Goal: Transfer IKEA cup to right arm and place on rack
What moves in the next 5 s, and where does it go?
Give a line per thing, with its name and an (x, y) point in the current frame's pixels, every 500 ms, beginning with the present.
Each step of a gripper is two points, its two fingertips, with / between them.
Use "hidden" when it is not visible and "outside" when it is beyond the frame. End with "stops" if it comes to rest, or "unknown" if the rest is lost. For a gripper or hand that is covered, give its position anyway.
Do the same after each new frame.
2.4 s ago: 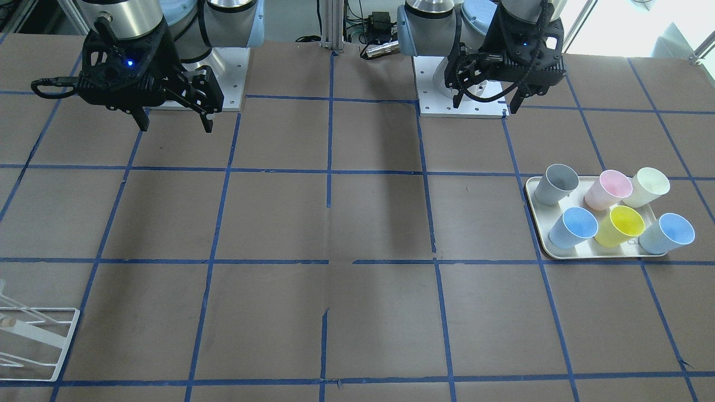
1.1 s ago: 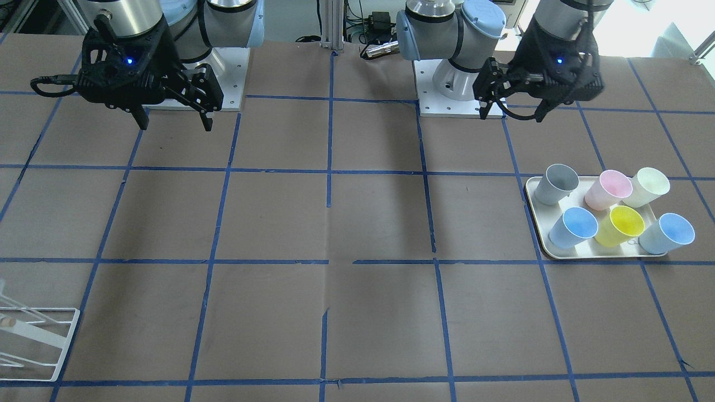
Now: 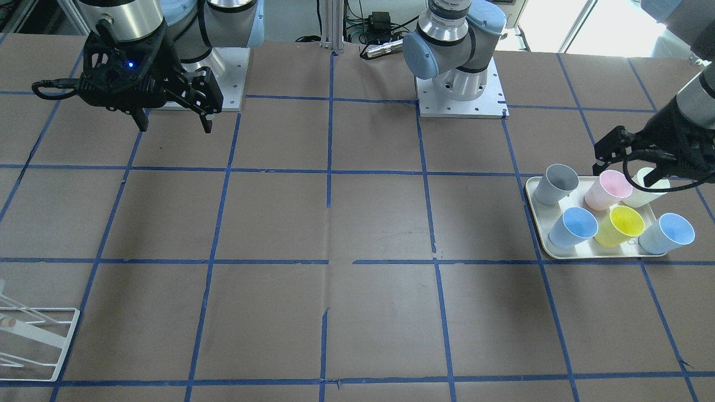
light blue cup: (573, 228) (573, 228) (573, 228) (573, 228) (573, 228) (573, 228) (573, 228) (548, 225) (521, 222) (486, 214) (395, 159)
robot's left gripper: (648, 194)/(602, 182) (643, 220)/(601, 207) (620, 228)/(586, 217) (611, 232)/(580, 220) (607, 234)/(579, 224) (601, 234)/(576, 224) (587, 231)/(584, 230) (591, 235)/(590, 234) (566, 238)/(565, 238) (500, 211)/(499, 211) (405, 158)/(404, 158)
robot's right gripper: (206, 129)/(148, 127) (207, 130)/(149, 128) (207, 130)/(149, 128) (209, 129)/(152, 127) (209, 126)/(151, 124) (208, 126)/(150, 124) (206, 126)/(148, 125) (197, 134)/(136, 131) (194, 134)/(132, 132) (189, 131)/(128, 127) (118, 136)/(54, 136)

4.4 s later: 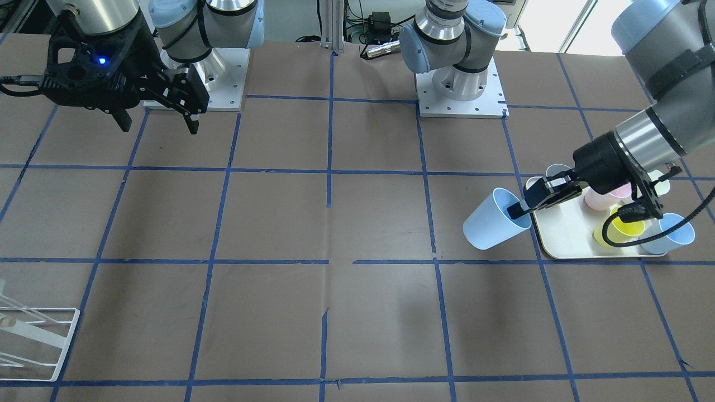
light blue cup: (496, 220) (405, 165) (316, 112) (288, 93) (273, 88) (267, 86) (264, 84) (261, 83) stops
robot's left gripper: (508, 216)/(507, 216) (416, 164)/(416, 164) (332, 114)/(332, 114) (299, 93)/(298, 92) (288, 92)/(288, 92) (277, 87)/(277, 86) (276, 86)/(276, 86) stops
robot's right gripper: (192, 130)/(131, 127) (128, 136)/(64, 135) (73, 130)/(20, 136) (117, 108)/(97, 124) (146, 88)/(148, 105) (176, 85)/(185, 107) (193, 74)/(203, 97) (201, 74)/(212, 89) (207, 74)/(218, 88) (242, 79)/(248, 91) (253, 80)/(257, 91)

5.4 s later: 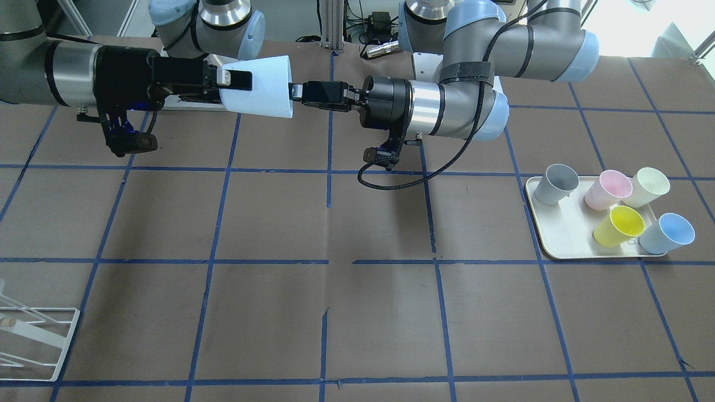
light blue cup: (258, 87) (258, 87) (256, 89) (251, 97) (240, 119) (204, 175) (144, 216) (78, 249) (25, 276) (17, 283) (9, 290)
robot's left gripper: (271, 89)/(271, 89) (271, 88)/(271, 88) (273, 88)/(273, 87) (319, 113)/(322, 114) (388, 166)/(376, 174) (453, 196)/(428, 208) (524, 181)/(481, 189) (520, 148)/(472, 152) (502, 134)/(453, 135) (501, 127)/(452, 128) (502, 123)/(453, 123)
robot's right gripper: (253, 81)/(257, 92) (255, 86)/(259, 93) (253, 87)/(257, 94) (249, 90)/(253, 98) (242, 116)/(229, 125) (225, 162)/(194, 169) (164, 225)/(124, 226) (97, 266)/(53, 262) (33, 266)/outside (20, 270)/outside (3, 277)/outside

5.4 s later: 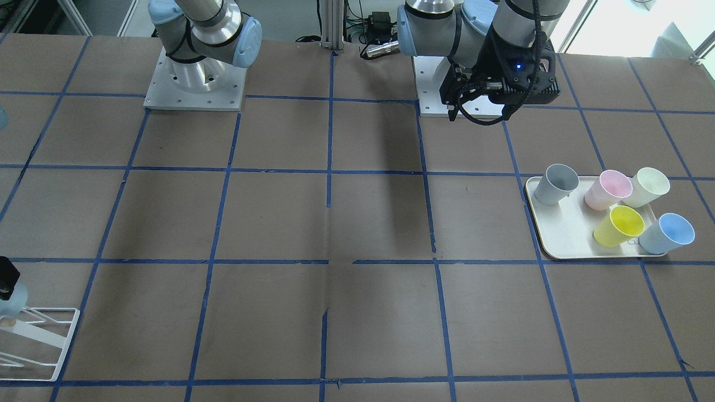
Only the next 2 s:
light blue cup: (2, 296) (9, 296) (16, 296) stops
robot's right gripper: (4, 290)/outside (7, 295)/outside (62, 241)/outside (168, 175)/(103, 180) (220, 146)/(159, 154)

